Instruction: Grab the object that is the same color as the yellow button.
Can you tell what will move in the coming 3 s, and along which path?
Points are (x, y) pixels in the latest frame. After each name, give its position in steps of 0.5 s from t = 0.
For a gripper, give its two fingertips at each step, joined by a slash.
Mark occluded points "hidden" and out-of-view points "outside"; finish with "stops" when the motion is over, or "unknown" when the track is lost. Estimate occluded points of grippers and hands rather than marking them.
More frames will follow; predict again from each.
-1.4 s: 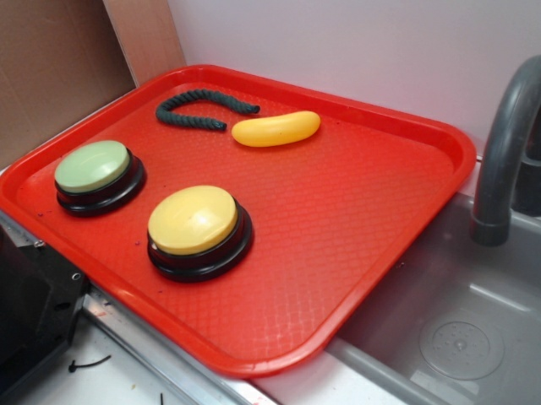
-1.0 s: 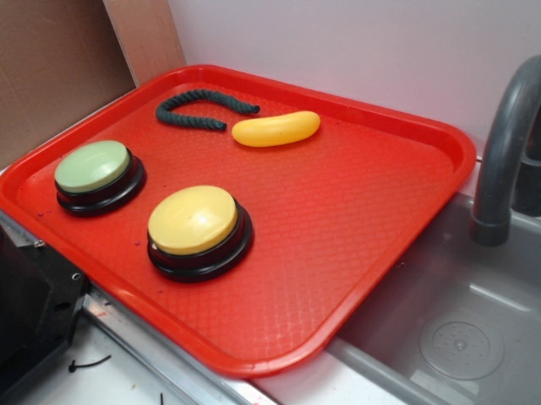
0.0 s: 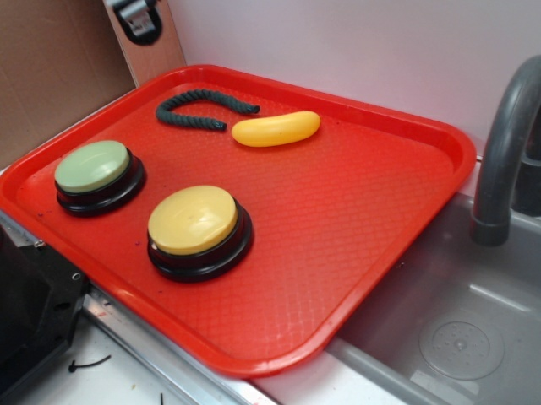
yellow toy banana: (276, 129) (276, 129) (276, 129) (273, 125) (259, 107) (244, 89) (229, 71)
robot's right gripper: (154, 12)/(162, 37) (218, 62)/(222, 96) (241, 106)/(247, 142) (263, 123)/(272, 158) (273, 134)/(282, 164) (269, 138)/(277, 158) (226, 77)/(242, 94)

